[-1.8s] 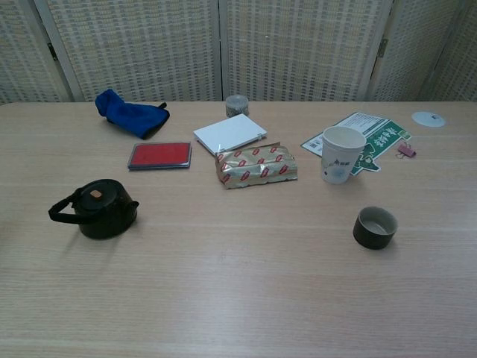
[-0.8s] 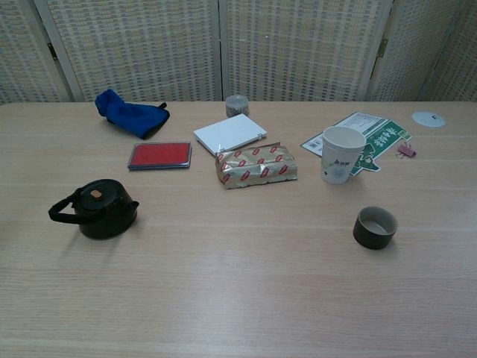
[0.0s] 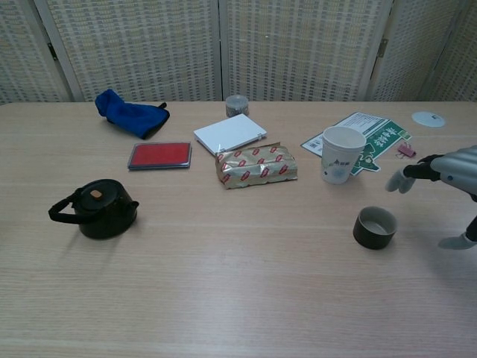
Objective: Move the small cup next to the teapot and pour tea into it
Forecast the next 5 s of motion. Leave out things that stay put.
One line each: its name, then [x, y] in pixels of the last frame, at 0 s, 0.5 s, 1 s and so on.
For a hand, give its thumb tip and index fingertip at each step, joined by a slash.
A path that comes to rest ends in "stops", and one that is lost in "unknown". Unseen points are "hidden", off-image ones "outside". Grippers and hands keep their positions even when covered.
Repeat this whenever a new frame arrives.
small dark ceramic cup: [375, 227] [375, 227] [365, 225] [323, 211] [264, 207] [224, 208] [210, 209] stops
right robot hand: [440, 244]/[389, 189] [411, 245]/[360, 201] [384, 242]/[349, 207] [335, 226]/[308, 198] [276, 222]/[250, 195] [236, 221]/[211, 195] [224, 221]/[195, 192] [243, 198]/[209, 162] [357, 160]/[318, 109] outside outside

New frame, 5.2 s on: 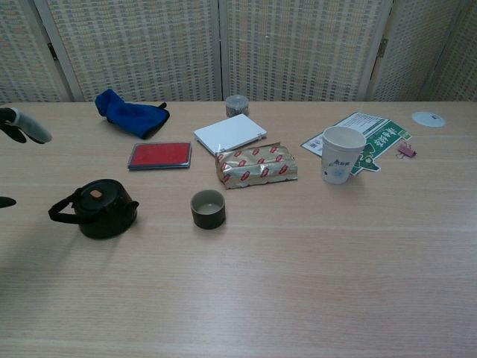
black teapot: [102, 209] [102, 209] [102, 209] [98, 205] [95, 201] [95, 201] [95, 201] [94, 202] [94, 202] [91, 204] [85, 205]
left robot hand: [14, 202]/[49, 139] [95, 207]/[127, 145] [123, 216]/[151, 158] [102, 217]/[131, 165] [78, 218]/[107, 173] [56, 229]/[83, 195] [50, 236]/[72, 205] [49, 242]/[63, 214] [49, 251]/[54, 227] [63, 250]/[40, 225] [85, 210]/[36, 202]

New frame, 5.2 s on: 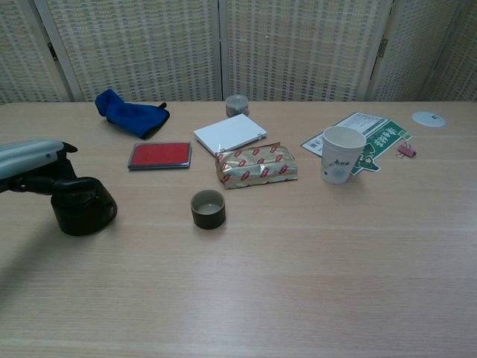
black teapot: [81, 205] [68, 200] [61, 185] [58, 176] [69, 170] [94, 167] [132, 168] [149, 169] [154, 166] [158, 163] [165, 165]
left robot hand: [94, 185]/[37, 189] [95, 172]/[33, 164] [69, 168]/[30, 148] [52, 165]/[28, 138] [65, 159]/[41, 133] [91, 156]/[68, 131] [131, 159]/[112, 135] [154, 162]/[137, 138] [165, 164]/[147, 141] [173, 167]/[157, 145] [180, 172]/[165, 150]

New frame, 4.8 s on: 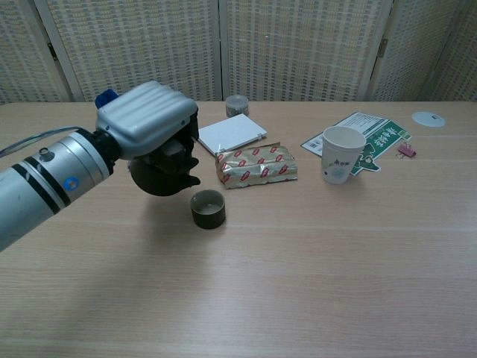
black teapot: [163, 165] [168, 164] [169, 162] [169, 159] [169, 157] [170, 156] [170, 157] [166, 162] [151, 160] [130, 169] [114, 181]
left robot hand: [179, 170]/[163, 149] [183, 174]/[168, 152] [184, 175]/[171, 153] [183, 175]/[172, 154] [183, 174]/[172, 154] [183, 174]/[173, 155] [184, 174]/[173, 155] [183, 160]/[162, 145] [174, 125]/[133, 121] [157, 118]/[103, 123] [144, 132]/[86, 137]

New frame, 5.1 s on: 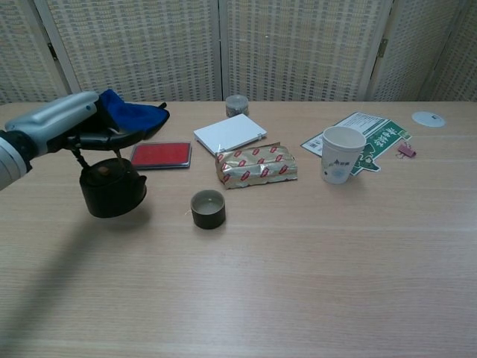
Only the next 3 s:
black teapot: [112, 183] [106, 193] [108, 200] [109, 203] stops
left robot hand: [142, 134]/[84, 139] [139, 154]/[81, 157] [141, 166]/[85, 169] [142, 168]/[87, 175] [138, 157]/[97, 179] [127, 139]/[108, 161] [98, 145]/[93, 129]

